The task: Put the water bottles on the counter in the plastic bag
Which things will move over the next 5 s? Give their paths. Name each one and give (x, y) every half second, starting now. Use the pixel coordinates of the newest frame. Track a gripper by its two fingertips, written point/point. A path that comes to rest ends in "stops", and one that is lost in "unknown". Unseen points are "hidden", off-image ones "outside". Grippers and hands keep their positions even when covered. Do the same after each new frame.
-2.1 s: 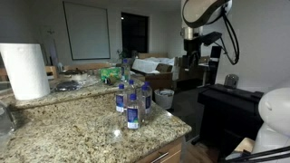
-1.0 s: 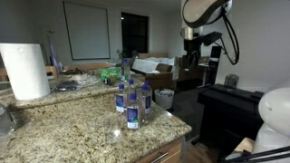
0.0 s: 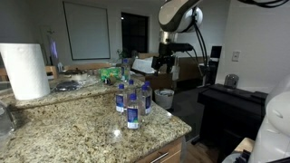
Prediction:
water bottle with blue cap: (145, 101) (145, 101) (145, 101) (145, 101) (144, 101) (143, 101) (143, 101) (143, 101) (147, 99) (154, 94) (174, 96)
gripper: (167, 74)/(157, 76) (151, 81)/(141, 82) (150, 87)/(140, 89) (148, 88)/(142, 91) (147, 91)/(145, 92) (148, 91)/(146, 92) (148, 87)/(142, 90) (144, 88)/(140, 91) (144, 89)/(141, 91) (153, 81)/(150, 82) (173, 83)/(171, 85)

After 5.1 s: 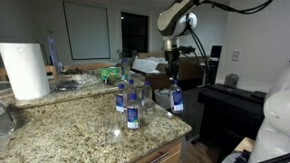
water bottle with blue cap: (176, 97) (177, 101) (174, 106) (171, 109) (167, 112) hidden hidden hidden hidden hidden hidden
gripper: (175, 83)/(173, 84) (181, 82)/(178, 83) (177, 94)/(173, 95) (169, 101)/(166, 102) (169, 102)/(165, 103) (168, 89)/(159, 90) (155, 76)/(144, 76) (151, 80)/(141, 81) (151, 83)/(145, 84) stops

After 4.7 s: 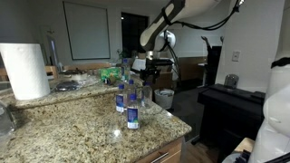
water bottle with blue cap: (147, 95) (147, 95) (153, 92) (163, 90) (171, 99) (173, 107) (170, 110) (168, 110) (169, 116) hidden hidden
gripper: (153, 84)/(144, 86) (150, 84)/(146, 85) (151, 84)/(148, 84) (165, 79)/(161, 80) (174, 88)/(170, 89) (175, 97)/(171, 98) (171, 100)/(167, 101) (169, 100)/(165, 101) (171, 107)/(167, 107) (172, 110)/(166, 111) (172, 103)/(162, 105)

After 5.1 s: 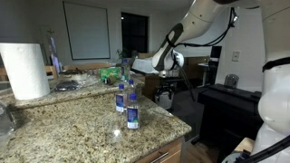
water bottle with blue cap: (131, 93) (131, 93) (131, 93) (131, 93) (131, 93) (131, 93) (132, 93) (137, 91) (154, 86) (169, 91) (173, 103)
gripper: (170, 100)/(159, 102) (149, 73)/(138, 74) (138, 69)/(127, 70) (138, 75)/(127, 77) (138, 79)/(128, 81) (135, 82)/(129, 83) (134, 82)/(130, 83) (139, 81)/(135, 82) (154, 73)/(150, 74) (171, 79)/(167, 80) (176, 94)/(172, 95)

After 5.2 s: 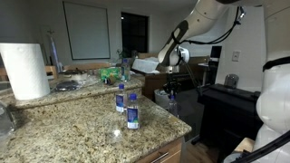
water bottle with blue cap: (173, 108) (170, 112) (168, 114) hidden hidden hidden hidden hidden hidden hidden hidden
gripper: (174, 98)/(170, 99) (170, 103)/(166, 103) (170, 108)/(166, 108) (170, 109)/(166, 109) (173, 102)/(164, 104) (168, 84)/(158, 85) (157, 76)/(146, 79) (157, 77)/(146, 79) (144, 80)/(133, 82) (125, 81)/(113, 83) (124, 84)/(113, 87)

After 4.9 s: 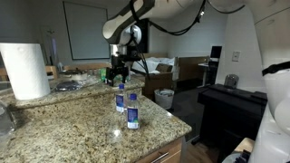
water bottle with blue cap: (121, 99) (121, 99) (120, 99) (120, 99) (122, 97) (132, 90) (148, 83) (159, 82) (162, 90) (163, 98) (163, 106)
gripper: (123, 83)/(112, 86) (126, 83)/(116, 87) (127, 87)/(117, 90) (123, 89)/(117, 91) (124, 88)/(120, 89) (134, 79)/(130, 80) (150, 72)/(146, 73) (161, 73)/(157, 74) (164, 81)/(161, 82) (166, 91)/(162, 92) (165, 100)/(161, 100)

